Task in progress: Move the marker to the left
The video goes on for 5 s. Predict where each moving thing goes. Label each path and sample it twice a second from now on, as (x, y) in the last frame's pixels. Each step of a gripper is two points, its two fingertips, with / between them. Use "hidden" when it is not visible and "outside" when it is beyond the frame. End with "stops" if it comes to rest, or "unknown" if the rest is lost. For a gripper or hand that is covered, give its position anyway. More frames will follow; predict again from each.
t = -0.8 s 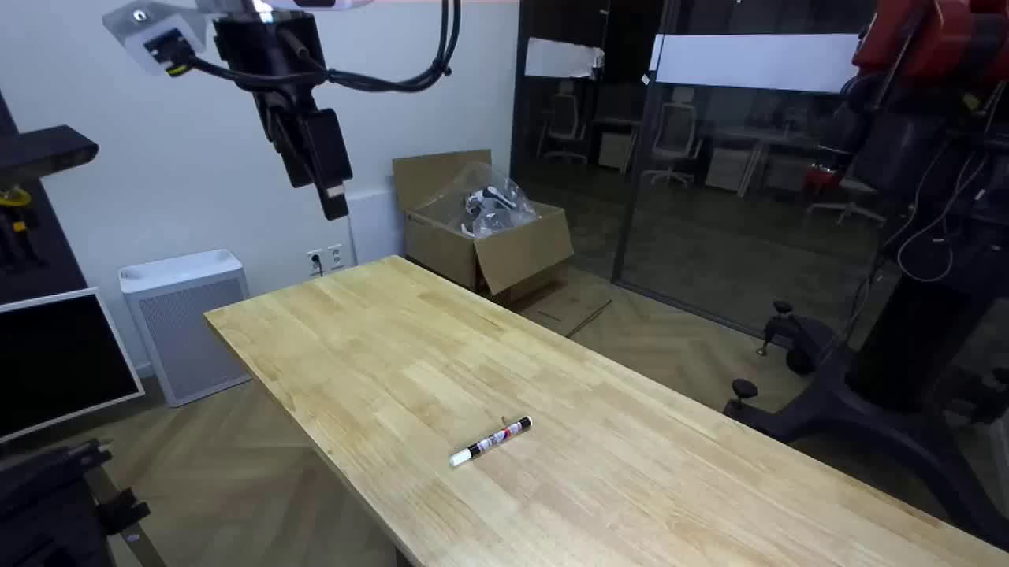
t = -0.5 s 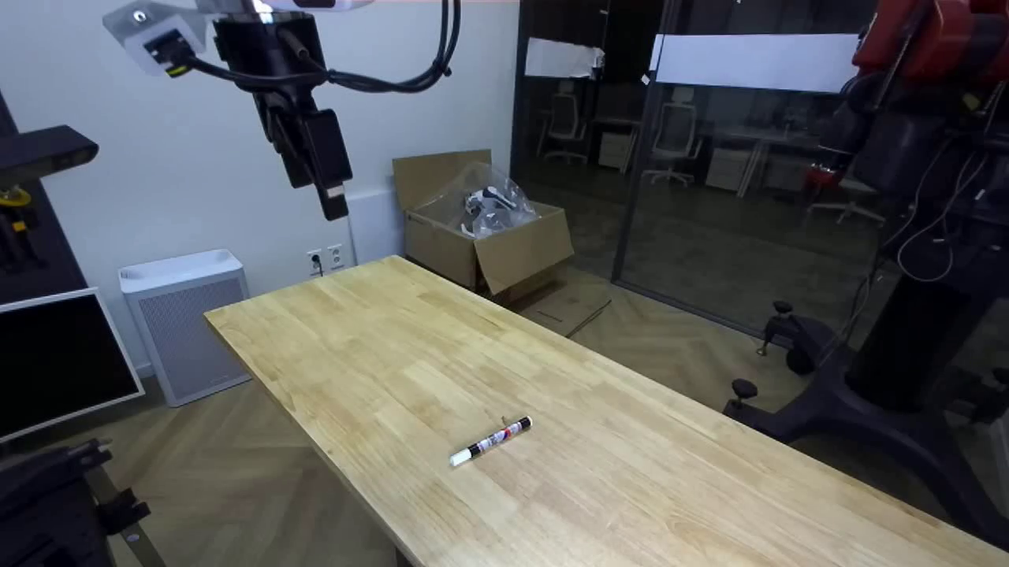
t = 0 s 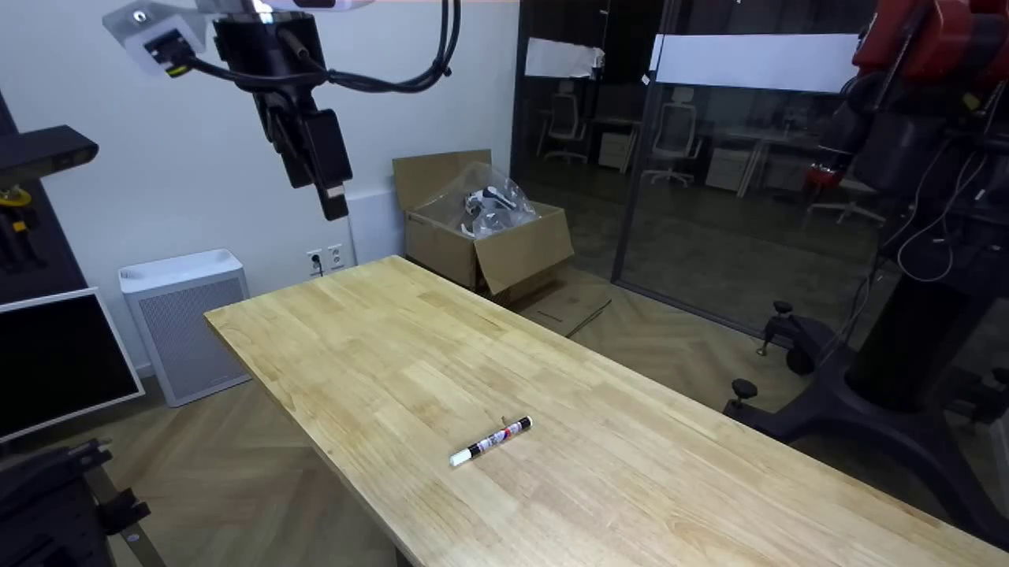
gripper: (338, 213)/(305, 184) (354, 225)/(319, 197) (452, 299)/(409, 274) (484, 334)/(446, 305) (497, 364)/(459, 335) (504, 405)/(465, 376) (504, 412)/(466, 382) (502, 445)/(465, 413) (498, 457)/(473, 436) (492, 449)/(485, 443) (491, 448)/(484, 442)

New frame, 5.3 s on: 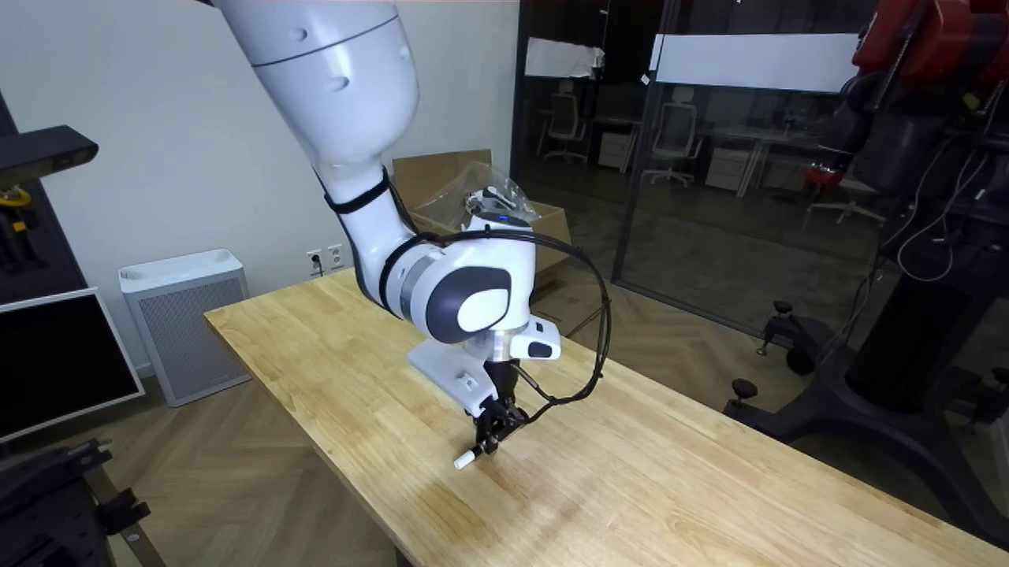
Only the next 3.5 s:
black marker with white cap: (490, 441) (491, 425) (486, 391) (478, 378) stops
gripper: (491, 448)/(484, 442) (492, 436)/(485, 431) (483, 394)/(476, 389) (478, 387)/(471, 383) (478, 386)/(472, 382) (479, 384)/(473, 380) (481, 384)/(475, 380) (489, 384)/(469, 370)

